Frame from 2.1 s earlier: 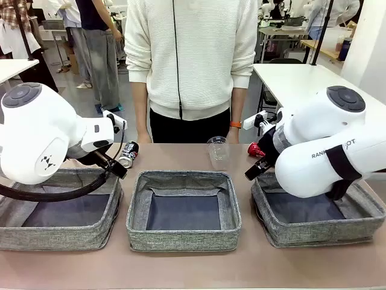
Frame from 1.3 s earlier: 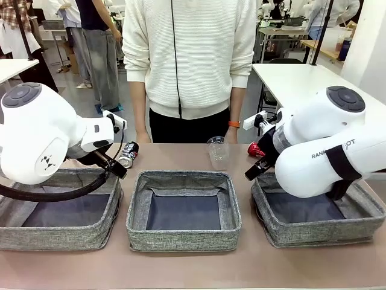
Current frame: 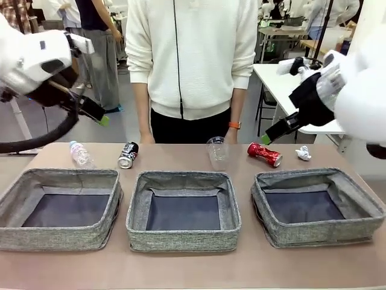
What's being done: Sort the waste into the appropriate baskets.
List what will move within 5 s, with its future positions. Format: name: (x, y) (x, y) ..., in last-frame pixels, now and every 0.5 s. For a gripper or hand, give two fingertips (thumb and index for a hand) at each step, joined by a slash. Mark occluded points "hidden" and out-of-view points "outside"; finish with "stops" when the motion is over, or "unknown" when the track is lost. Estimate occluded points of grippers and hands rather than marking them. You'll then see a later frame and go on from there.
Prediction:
hand on the left: (153, 148)/(149, 155) (153, 148)/(149, 155) (152, 138)/(145, 147) (150, 128)/(140, 139) (149, 118)/(136, 131) (147, 120)/(132, 134) (148, 120)/(133, 134) (149, 120)/(135, 135) stops
robot's left gripper: (103, 122)/(79, 112) (13, 113)/(10, 131) outside outside outside outside (60, 111)/(44, 129) (114, 132)/(91, 138) (113, 134)/(91, 140) (122, 148)/(100, 149) (145, 142)/(123, 144)
robot's right gripper: (289, 130)/(265, 139) (346, 123)/(345, 101) outside outside stops

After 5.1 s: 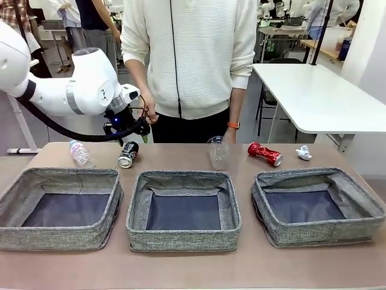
crushed black soda can: (128, 155) (128, 155) (128, 155) (127, 155) (126, 154) (119, 143) (104, 135) (108, 129) (150, 102) (202, 75) (198, 68)
hand on the left: (151, 120)/(137, 134) (151, 119)/(138, 133) (151, 119)/(138, 133) (151, 120)/(138, 133) (150, 121)/(138, 135) (149, 130)/(140, 141) (140, 143)/(135, 150) (135, 146)/(131, 154) (137, 147)/(133, 155) (142, 147)/(138, 155) (152, 147)/(148, 155)
hand on the right: (223, 147)/(227, 155) (223, 147)/(226, 155) (223, 147)/(226, 155) (223, 147)/(226, 155) (222, 147)/(226, 155) (219, 146)/(223, 154) (211, 144)/(214, 152) (207, 145)/(211, 153) (209, 147)/(213, 155) (214, 148)/(218, 156) (221, 150)/(224, 158)
robot's left gripper: (144, 143)/(122, 145) (136, 146)/(114, 147) (134, 157)/(115, 158) (132, 159)/(118, 159) (129, 159)/(121, 159) (123, 147)/(115, 148) (108, 143)/(98, 148) (114, 137)/(106, 142) (160, 86)/(148, 91) (210, 85)/(197, 88) (206, 77)/(193, 81)

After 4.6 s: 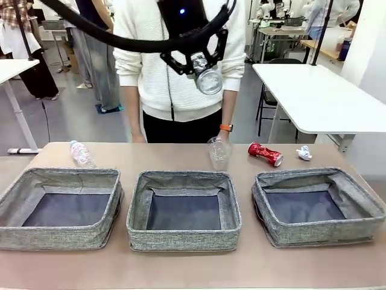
crushed black soda can: (205, 74) (196, 66) (194, 65) (192, 64) (192, 64) (192, 64) (192, 64) (192, 64) (195, 81) (192, 161) (196, 177)
hand on the left: (145, 147)/(141, 155) (154, 147)/(150, 155) (155, 147)/(151, 155) (157, 147)/(153, 155) (158, 147)/(154, 154) (166, 141)/(163, 150) (185, 133)/(186, 149) (187, 140)/(184, 158) stops
robot's left gripper: (211, 83)/(198, 87) (203, 77)/(189, 81) (198, 73)/(184, 76) (199, 75)/(186, 78) (199, 75)/(186, 78) (199, 75)/(186, 78) (199, 75)/(186, 78) (199, 75)/(186, 78) (199, 76)/(186, 80) (196, 159)/(185, 161) (200, 180)/(189, 181)

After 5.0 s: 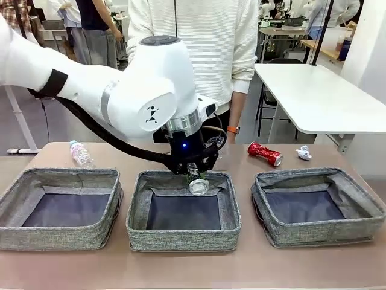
crushed black soda can: (196, 177) (194, 181) (188, 200) (184, 212) stops
hand on the left: (187, 140)/(185, 158) (186, 140)/(184, 157) (174, 141)/(171, 153) (161, 144)/(157, 152) (145, 147)/(141, 155) (143, 147)/(139, 155) (140, 147)/(135, 155) (138, 147)/(134, 155) (139, 147)/(135, 155) (142, 147)/(138, 155) (146, 147)/(142, 155)
hand on the right: (223, 149)/(226, 157) (223, 150)/(227, 158) (228, 150)/(231, 158) (226, 150)/(230, 158) (215, 148)/(219, 156) (212, 149)/(215, 157) (211, 147)/(214, 155) (213, 140)/(217, 148) (215, 124)/(220, 133) (216, 115)/(221, 127) (215, 113)/(221, 128)
robot's left gripper: (200, 180)/(189, 181) (209, 174)/(177, 177) (209, 173)/(177, 175) (179, 117)/(149, 125) (10, 96)/(10, 122) (25, 96)/(21, 120) (22, 94)/(18, 119) stops

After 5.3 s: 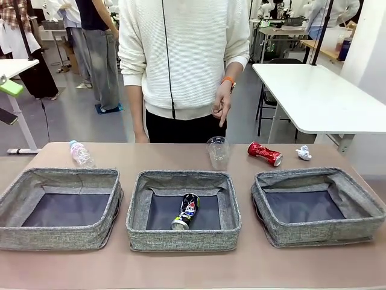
clear plastic cup: (218, 153) (218, 153) (218, 153) (218, 153) (218, 153) (218, 153) (218, 153) (217, 153) (216, 153) (220, 151) (242, 145)
hand on the right: (215, 112)/(221, 127) (216, 111)/(221, 125) (214, 112)/(220, 126) (213, 111)/(218, 124) (212, 111)/(218, 125) (212, 111)/(217, 125) (211, 111)/(216, 125) (210, 111)/(216, 125) (210, 111)/(216, 125) (210, 114)/(216, 127) (210, 126)/(217, 136)
robot's right gripper: (385, 132)/outside (261, 123)/(244, 108) (237, 150)/(215, 150) (235, 151)/(213, 151) (234, 151)/(211, 151) (230, 154)/(208, 153) (229, 159)/(207, 158) (224, 161)/(209, 160) (221, 161)/(211, 160) (221, 160)/(214, 159) (244, 158)/(237, 158)

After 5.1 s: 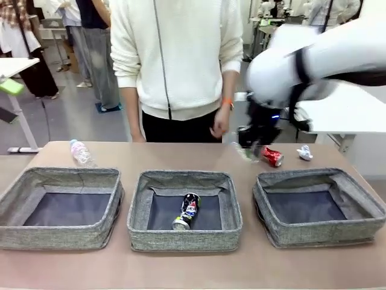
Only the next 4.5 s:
clear plastic cup: (246, 144) (259, 131) (230, 98) (181, 41) (174, 22) stops
hand on the left: (145, 146)/(141, 154) (141, 148)/(137, 156) (138, 147)/(134, 155) (140, 147)/(136, 155) (150, 147)/(146, 155) (159, 147)/(155, 155) (160, 147)/(156, 154) (160, 138)/(156, 146) (133, 130)/(121, 141) (114, 139)/(91, 152)
hand on the right: (210, 129)/(217, 138) (217, 146)/(221, 154) (215, 147)/(219, 155) (216, 147)/(219, 155) (220, 148)/(224, 156) (228, 149)/(231, 157) stops
robot's right gripper: (256, 153)/(248, 154) (271, 142)/(261, 143) (233, 126)/(223, 125) (179, 55)/(165, 52) (181, 38)/(166, 36) stops

